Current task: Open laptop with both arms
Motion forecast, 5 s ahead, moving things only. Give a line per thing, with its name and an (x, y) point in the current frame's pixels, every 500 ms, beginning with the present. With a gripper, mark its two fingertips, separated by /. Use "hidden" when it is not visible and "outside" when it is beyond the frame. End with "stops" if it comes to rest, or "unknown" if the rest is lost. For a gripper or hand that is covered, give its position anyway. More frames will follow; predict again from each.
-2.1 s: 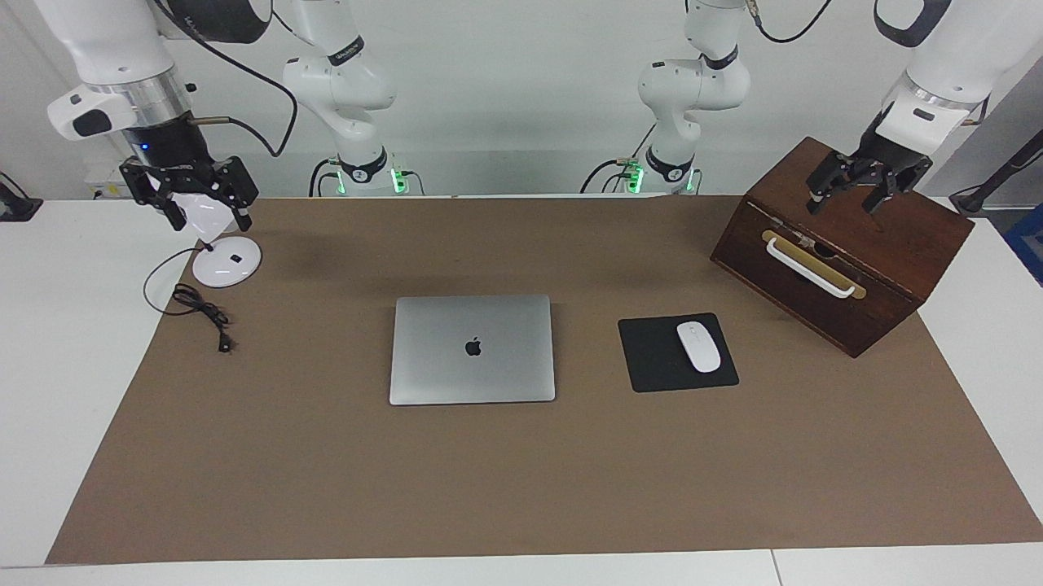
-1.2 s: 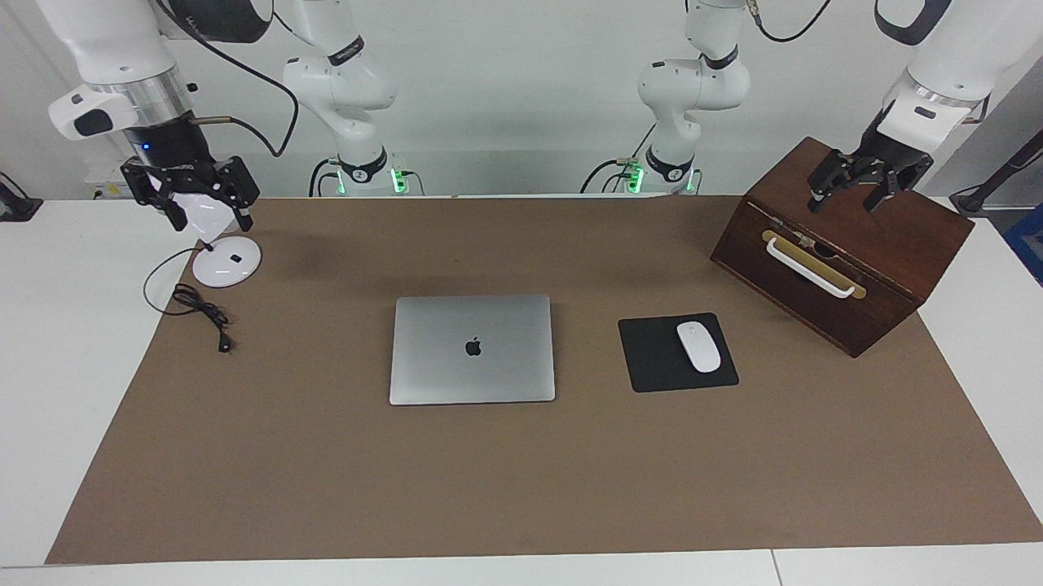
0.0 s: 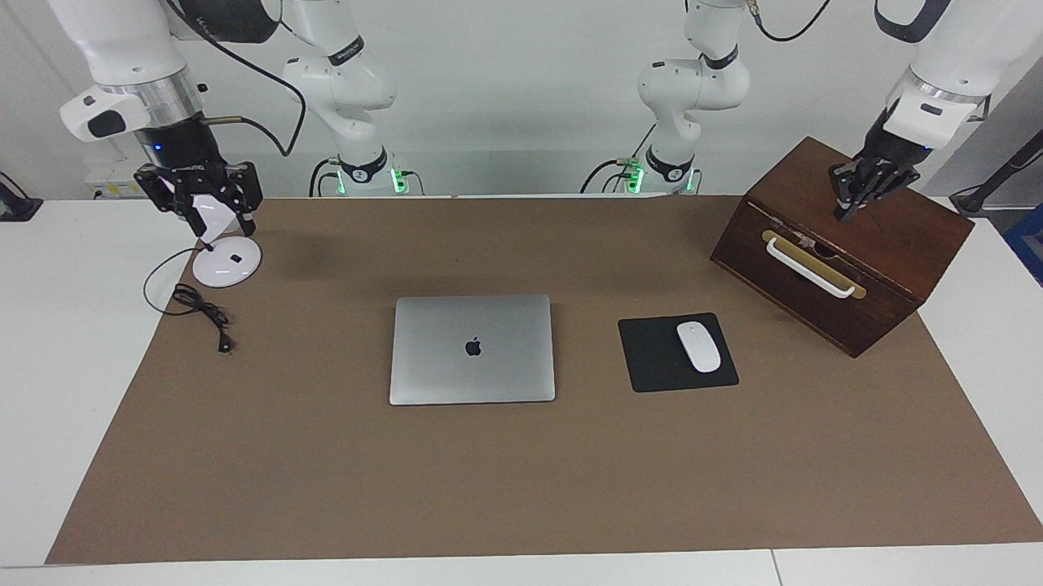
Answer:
robot's left gripper: (843, 216)/(843, 216) (853, 235)/(853, 235) (801, 276)/(801, 276) (757, 271)/(758, 271) (727, 276)/(727, 276) (664, 273)/(664, 273) (619, 289)/(619, 289) (584, 280)/(584, 280) (557, 279)/(557, 279) (544, 289)/(544, 289) (540, 299)/(541, 299)
robot's right gripper: (202, 232)/(249, 232) (227, 238)/(228, 238) (207, 250)/(239, 249) (202, 264)/(262, 263) (282, 303)/(327, 306) (364, 324)/(391, 332) (442, 347)/(459, 352) (466, 353)/(482, 358) (474, 351)/(490, 356) (498, 331)/(514, 335) (486, 309)/(506, 311)

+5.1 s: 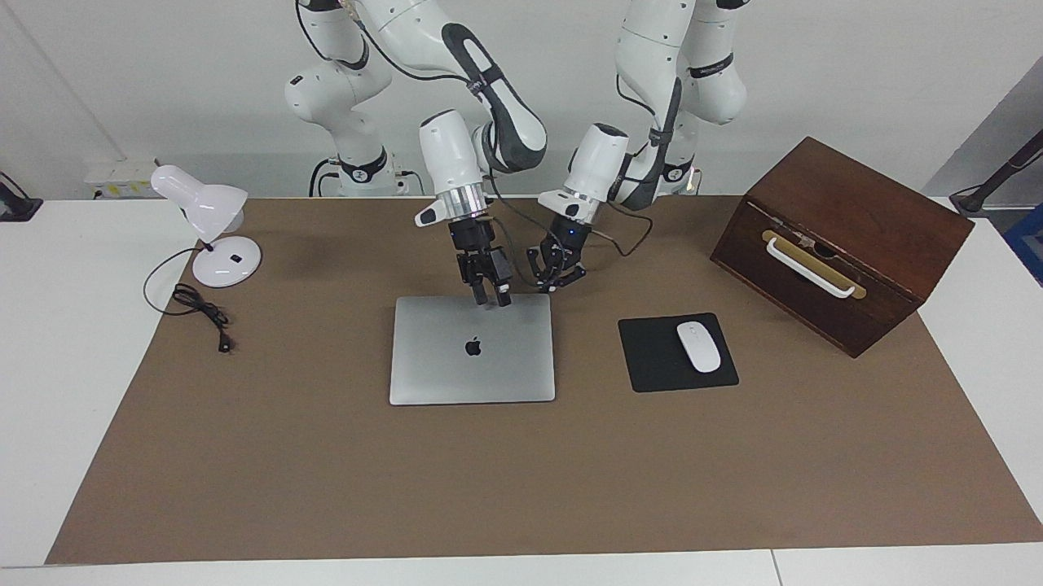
robot's right gripper: (483, 305)/(505, 307) (465, 298)/(495, 299) (465, 297)/(494, 298) (475, 287)/(503, 288) (488, 281)/(517, 281) (481, 285)/(511, 284) (468, 293)/(499, 293) (460, 302)/(491, 302) (453, 315)/(483, 316) (455, 321)/(483, 320) (446, 341)/(472, 340)

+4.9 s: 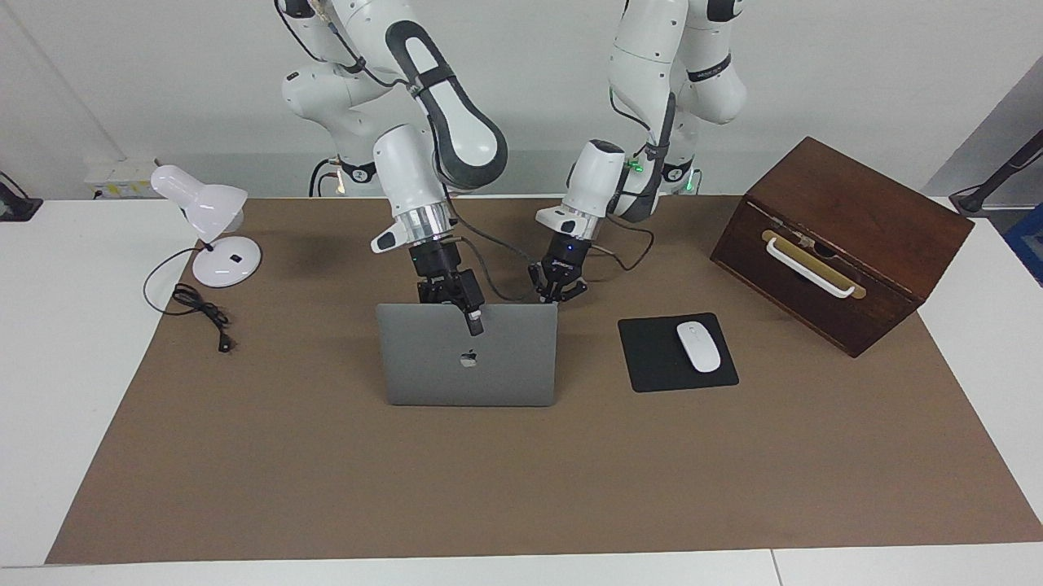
robot's left gripper: (543, 316)/(544, 316) (543, 316)/(544, 316) (543, 316)/(544, 316) (543, 316)/(544, 316) (543, 316)/(544, 316) (544, 316)/(544, 316) (549, 319)/(549, 319) (554, 317)/(554, 317) (577, 318)/(578, 318) (602, 315)/(603, 315) (655, 301)/(655, 301)
robot's right gripper: (450, 336)/(477, 335) (435, 358)/(457, 359) (418, 372)/(435, 372) (402, 380)/(415, 380) (396, 382)/(408, 383) (424, 384)/(437, 376) (441, 386)/(451, 369) (367, 422)/(398, 394) (259, 422)/(308, 389) (199, 279)/(261, 263) (223, 191)/(282, 187)

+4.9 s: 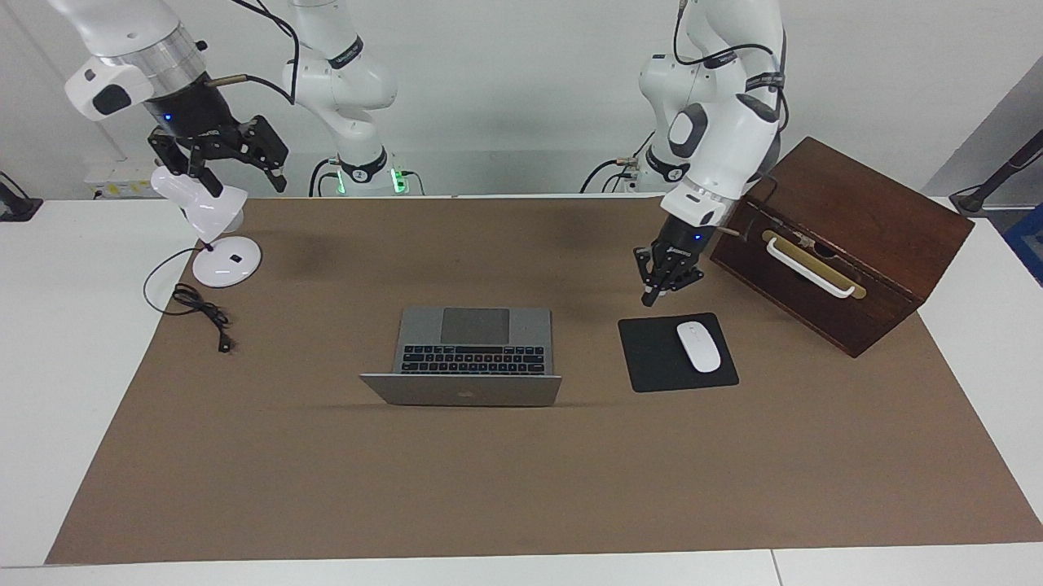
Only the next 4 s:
robot's left gripper: (647, 304)/(647, 304) (736, 258)/(737, 258) (799, 225)/(800, 225) (800, 200)/(832, 203) (800, 185)/(854, 188) (809, 188)/(863, 191) stops
robot's right gripper: (220, 194)/(279, 189) (198, 186)/(260, 187) (183, 188)/(246, 187) (194, 189)/(256, 187) (195, 189)/(258, 187) (190, 198)/(255, 196) (190, 205)/(254, 202) (198, 202)/(260, 198) (202, 198)/(261, 193)

